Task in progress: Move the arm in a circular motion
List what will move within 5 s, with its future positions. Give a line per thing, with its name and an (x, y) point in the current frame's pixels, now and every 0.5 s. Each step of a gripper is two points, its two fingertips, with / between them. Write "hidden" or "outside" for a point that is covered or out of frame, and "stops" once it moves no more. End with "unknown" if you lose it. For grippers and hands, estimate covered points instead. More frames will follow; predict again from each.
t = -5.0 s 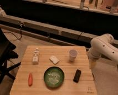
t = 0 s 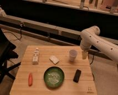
robot's right gripper: (83, 58)/(80, 47) (81, 58)/(78, 47) (79, 58)/(77, 48) (79, 58)/(77, 49) (77, 57)/(76, 50) (75, 54)/(75, 53) (76, 53)/(76, 53) (76, 52)/(76, 52) (75, 52)/(75, 51) (75, 52)/(74, 52) (74, 53)/(74, 52)

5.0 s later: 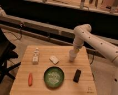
robot's right gripper: (74, 53)/(74, 52) (73, 53)/(73, 53) (72, 54)/(72, 53) (73, 54)/(73, 54) (72, 55)/(72, 54) (73, 55)/(73, 54) (73, 55)/(73, 54) (72, 55)/(72, 54) stops

